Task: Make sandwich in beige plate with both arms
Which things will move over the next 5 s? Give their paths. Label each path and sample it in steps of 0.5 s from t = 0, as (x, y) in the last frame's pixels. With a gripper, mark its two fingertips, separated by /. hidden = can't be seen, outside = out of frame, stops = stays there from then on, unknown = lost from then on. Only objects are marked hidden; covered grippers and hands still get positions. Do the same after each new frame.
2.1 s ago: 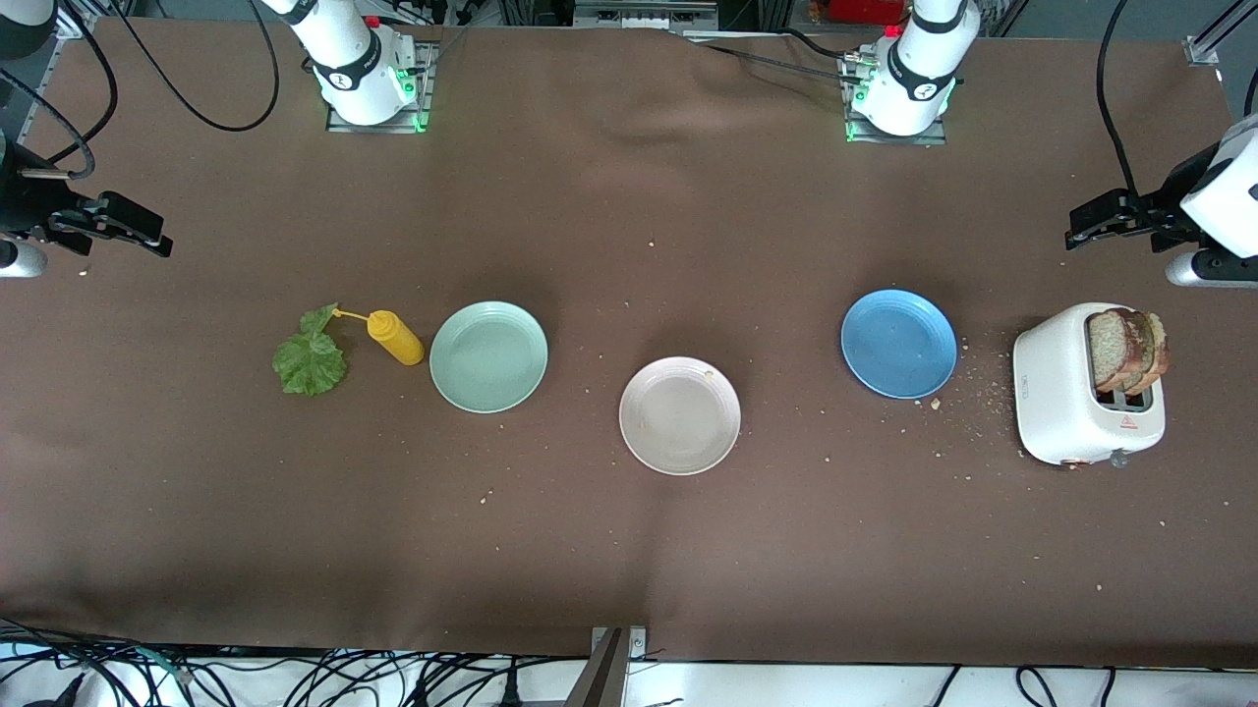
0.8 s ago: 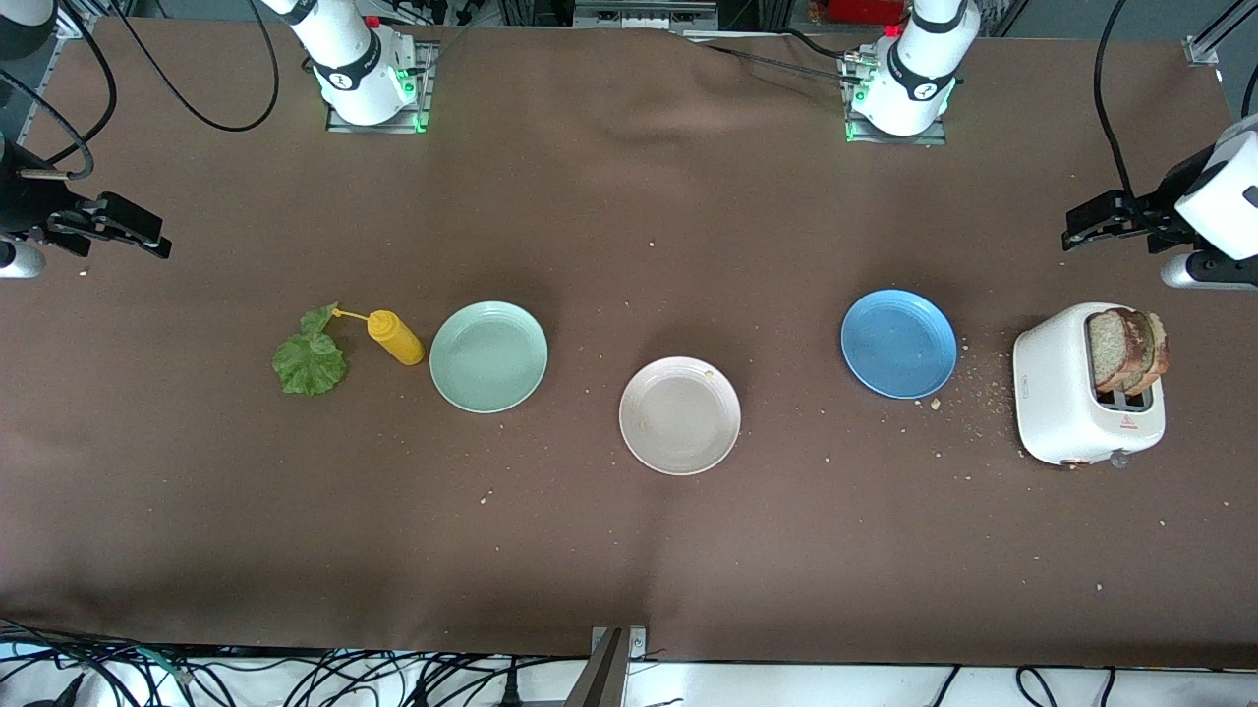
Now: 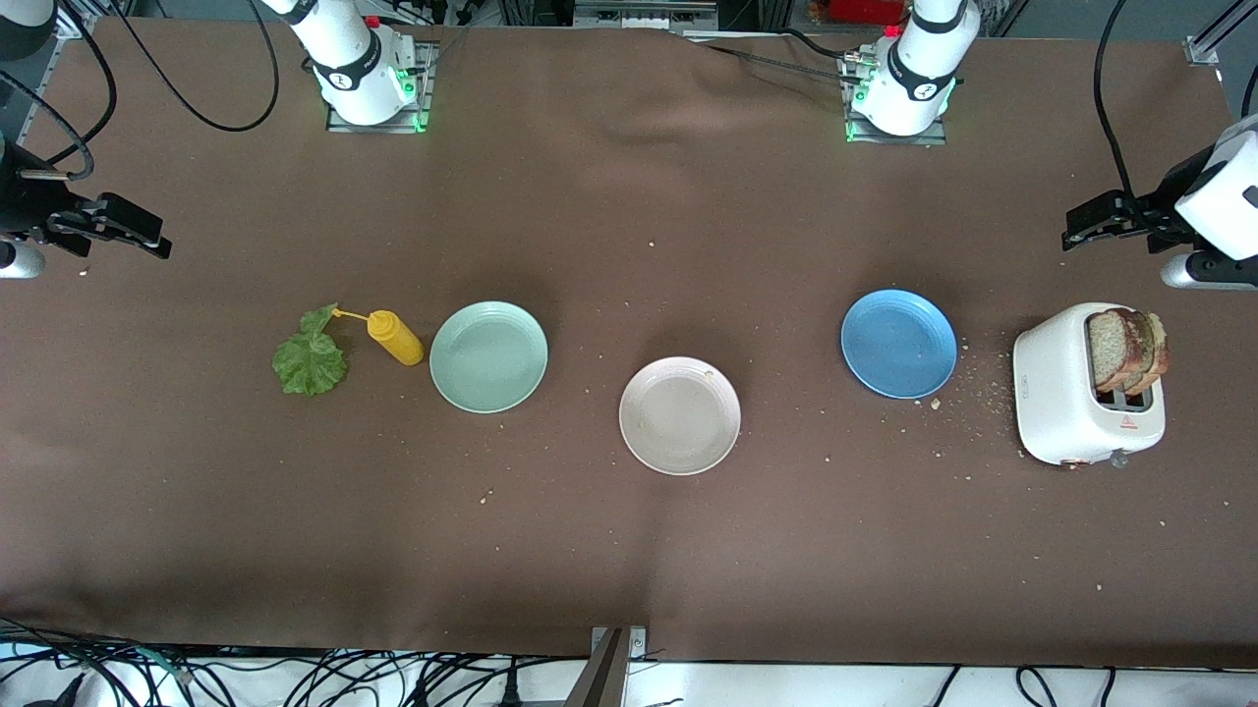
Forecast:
robot's left gripper: (1066, 242)/(1144, 245) (1066, 242)/(1144, 245) (1064, 243)/(1143, 246) (1063, 245)/(1141, 247) (1063, 245)/(1141, 247) (1062, 245)/(1140, 248) (1062, 245)/(1140, 248) (1061, 245)/(1140, 248) (1051, 253)/(1126, 255) (1034, 276)/(1103, 282) (1088, 296)/(1150, 309)
robot's right gripper: (89, 250)/(164, 252) (90, 250)/(164, 252) (88, 250)/(163, 252) (87, 250)/(162, 252) (85, 249)/(159, 252) (84, 249)/(159, 252) (85, 250)/(159, 252) (85, 250)/(159, 253) (86, 250)/(160, 253) (94, 254)/(168, 257) (143, 248)/(214, 246)

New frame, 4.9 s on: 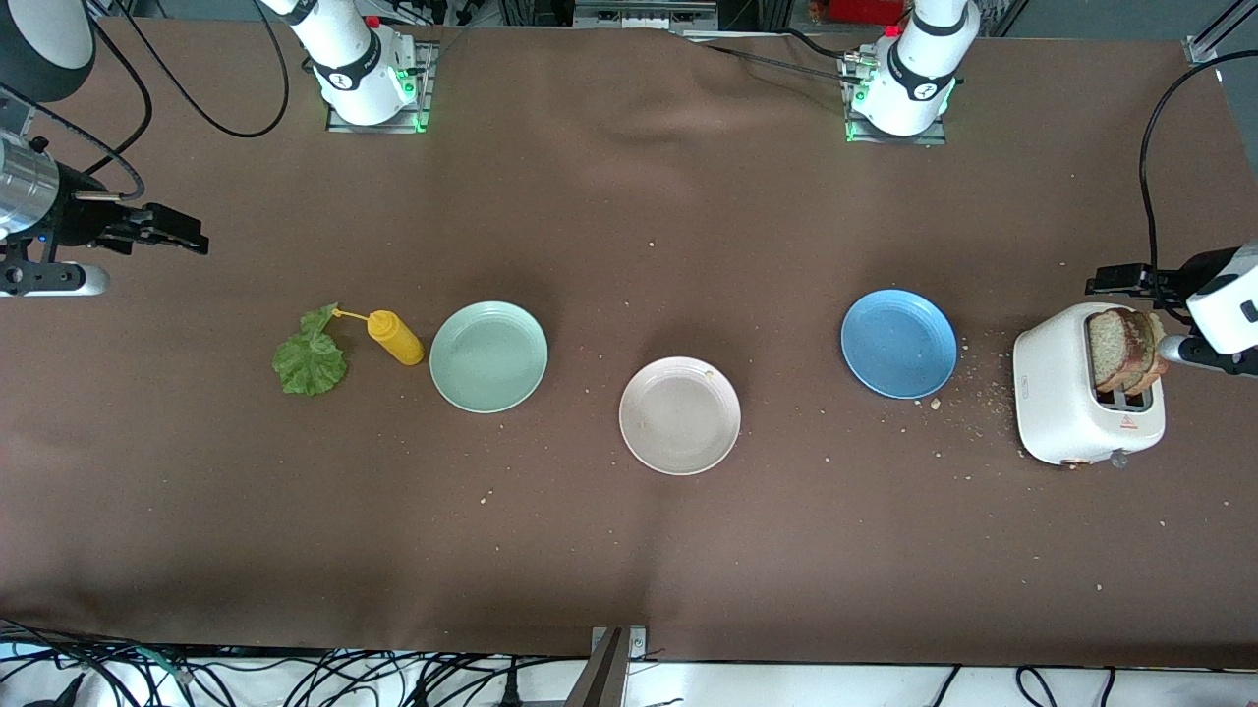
bread slice: (1114, 350) (1114, 350) (1114, 350) (1114, 350) (1112, 350) (1110, 350) (1107, 350) (1099, 351) (1095, 352) (1124, 341) (1142, 331)
robot's left gripper: (1089, 288)/(1152, 301) (1095, 320)/(1157, 330) (1104, 336)/(1166, 345) (1104, 346)/(1166, 353) (1099, 354)/(1161, 358) (1092, 355)/(1154, 357) (1072, 364)/(1130, 366) (1083, 365)/(1105, 365) (1093, 362)/(1101, 363) (1122, 361)/(1129, 362) (1151, 336)/(1159, 337)
robot's right gripper: (132, 247)/(202, 247) (156, 258)/(226, 239) (184, 291)/(242, 260) (207, 328)/(249, 282) (256, 368)/(278, 312) (301, 361)/(309, 306) (342, 355)/(346, 303) (369, 362)/(374, 310) (394, 364)/(399, 312) (405, 359)/(409, 326) (400, 354)/(401, 345)

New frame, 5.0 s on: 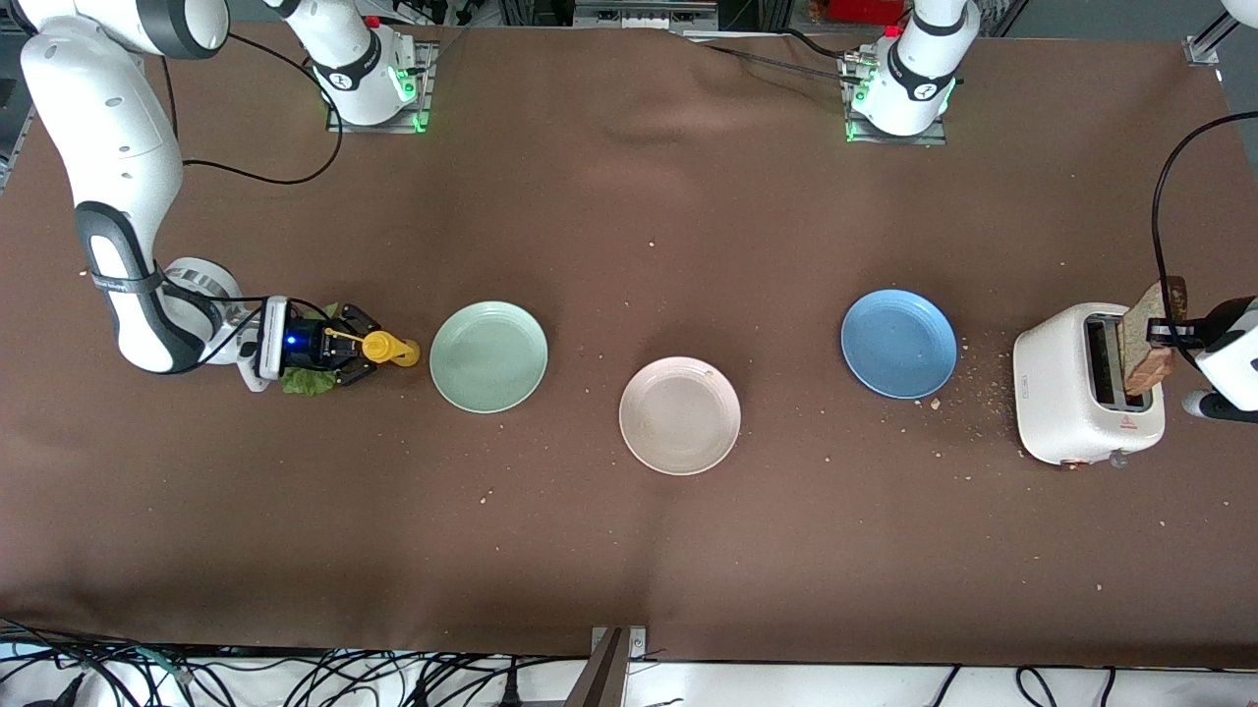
yellow mustard bottle: (387, 348) (330, 346) (277, 346) (251, 352) (258, 365) (290, 379) (349, 398) (449, 399) (500, 362) (523, 359) (546, 356)
bread slice: (1152, 332) (983, 321) (795, 351) (681, 376) (665, 397) (676, 407) (686, 412) stops
robot's left gripper: (1154, 338)/(1162, 338) (991, 326)/(996, 327) (750, 367)/(754, 367) (690, 391)/(693, 390) (677, 408)/(681, 408) (679, 419)/(704, 420) (733, 433)/(770, 437) (851, 411)/(897, 415) (975, 367)/(1038, 375) (1034, 326)/(1104, 333) (1075, 306)/(1149, 309)
robot's right gripper: (402, 353)/(403, 345) (348, 348)/(348, 345) (294, 346)/(295, 343) (269, 351)/(270, 348) (278, 367)/(278, 365) (298, 379)/(299, 377) (359, 398)/(360, 396) (438, 397)/(439, 395) (507, 370)/(508, 368) (569, 354)/(569, 352) (578, 355)/(578, 354)

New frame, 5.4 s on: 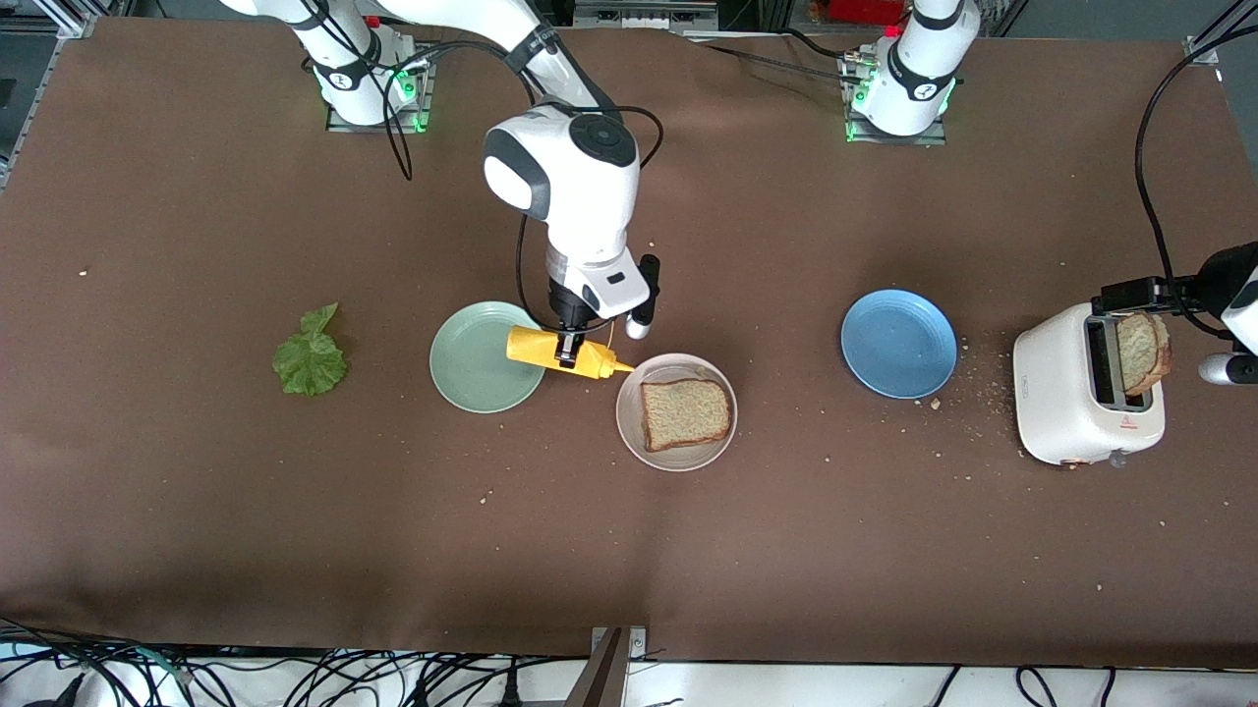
yellow mustard bottle: (562, 353) (514, 361) (466, 368) (413, 357) (389, 344) (387, 343) (394, 346) stops
robot's left gripper: (1095, 306)/(1168, 306) (1095, 305)/(1169, 305) (1093, 303)/(1167, 303) (1089, 298)/(1162, 299) (1086, 305)/(1158, 305) (1132, 310)/(1205, 311) (1153, 337)/(1228, 348) (1152, 339)/(1222, 350) (1134, 339)/(1187, 345) (1125, 323)/(1135, 322) (1126, 323)/(1132, 323)
robot's right gripper: (566, 367)/(566, 366) (527, 369)/(528, 367) (480, 382)/(480, 379) (413, 359)/(413, 357) (405, 341)/(405, 339) (399, 338)/(399, 337) (406, 351)/(404, 333) (372, 380)/(368, 327) (322, 382)/(320, 329) (246, 392)/(264, 343) (242, 384)/(272, 351)

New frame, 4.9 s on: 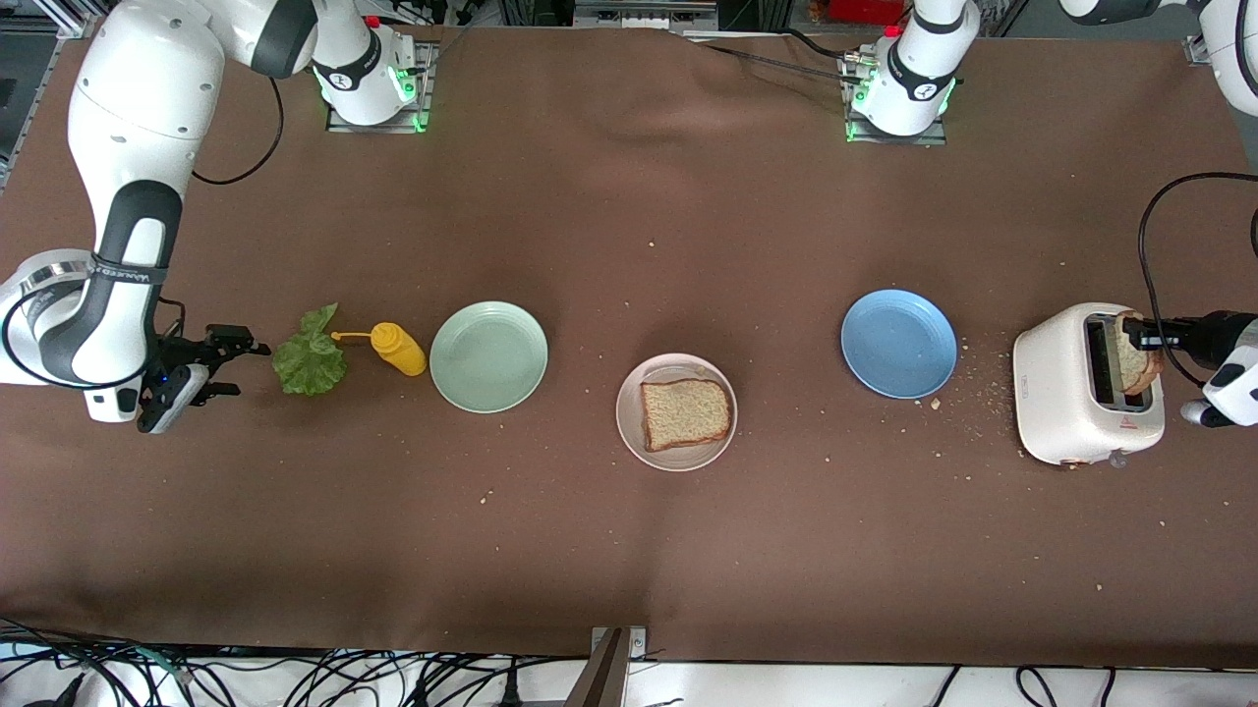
green lettuce leaf: (309, 355) (309, 355) (314, 347) (313, 342) (306, 342) (278, 341) (243, 327) (287, 303) (384, 282) (503, 292) (577, 320)
bread slice: (1138, 353) (1138, 354) (1142, 355) (1147, 359) (1153, 368) (1171, 385) (1115, 370) (1046, 357) (997, 351) (972, 347) (969, 347)
robot's left gripper: (1125, 324)/(1131, 323) (1133, 323)/(1139, 322) (1132, 326)/(1138, 326) (1152, 324)/(1160, 325) (1175, 337)/(1183, 338) (1206, 341)/(1214, 342) (1123, 325)/(1130, 326) (1026, 304)/(1031, 306) (995, 303)/(999, 305) stops
robot's right gripper: (237, 387)/(266, 351) (264, 378)/(296, 353) (285, 364)/(293, 359) (289, 361)/(290, 360) (279, 359)/(279, 359) (253, 357)/(254, 356) (213, 340)/(214, 340) (204, 299)/(205, 298) (328, 268)/(329, 267) (477, 290)/(478, 289) (558, 317)/(559, 317)

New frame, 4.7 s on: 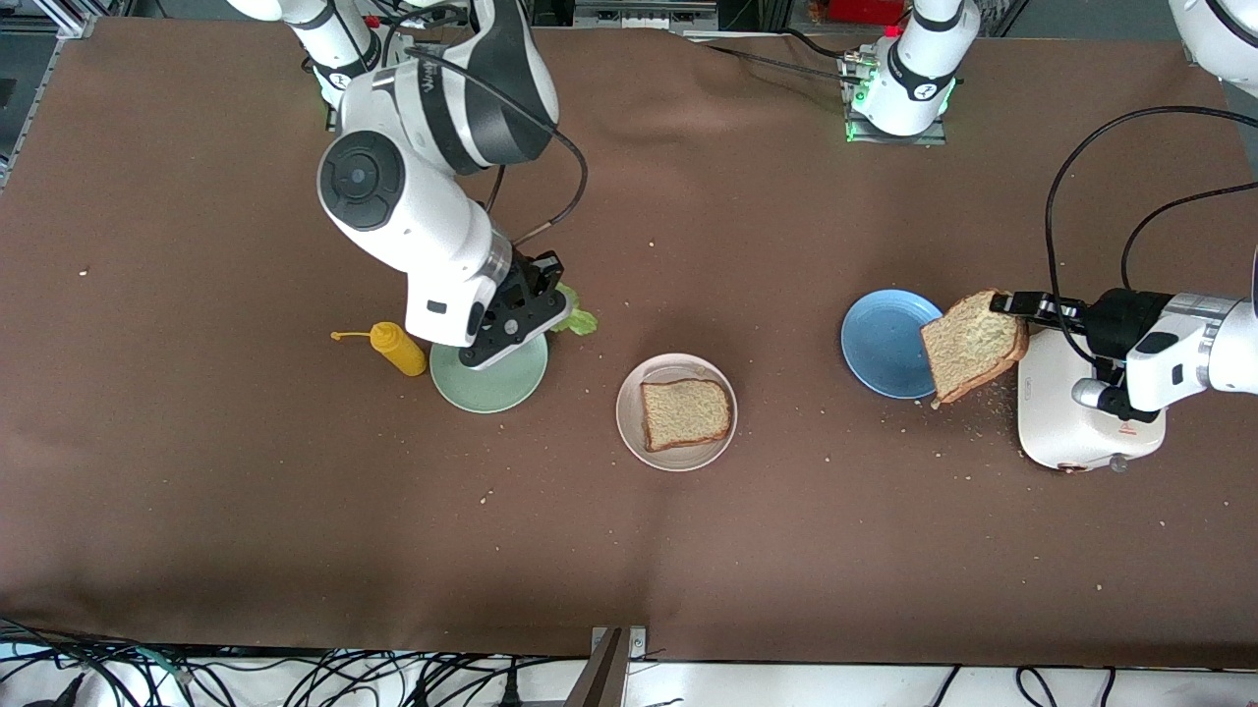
green lettuce leaf: (568, 312) (585, 326) (628, 329) (652, 346) (663, 373) (675, 400) (686, 416) (666, 444) stops
bread slice: (971, 346) (967, 348) (967, 348) (967, 348) (966, 348) (965, 348) (965, 348) (952, 350) (863, 360) (752, 389) (689, 407)
robot's left gripper: (992, 301)/(996, 303) (986, 302)/(990, 304) (986, 303)/(990, 305) (987, 303)/(991, 305) (985, 304)/(989, 305) (985, 304)/(989, 305) (984, 304)/(987, 305) (979, 305)/(983, 306) (876, 318)/(878, 320) (754, 360)/(755, 361) (705, 373)/(707, 374)
robot's right gripper: (538, 309)/(539, 308) (558, 317)/(559, 316) (600, 324)/(601, 323) (657, 323)/(658, 323) (662, 387)/(662, 386) (682, 403)/(683, 403) (676, 408)/(704, 392) (661, 383)/(714, 349) (517, 355)/(578, 323) (283, 305)/(355, 287) (152, 226)/(229, 218)

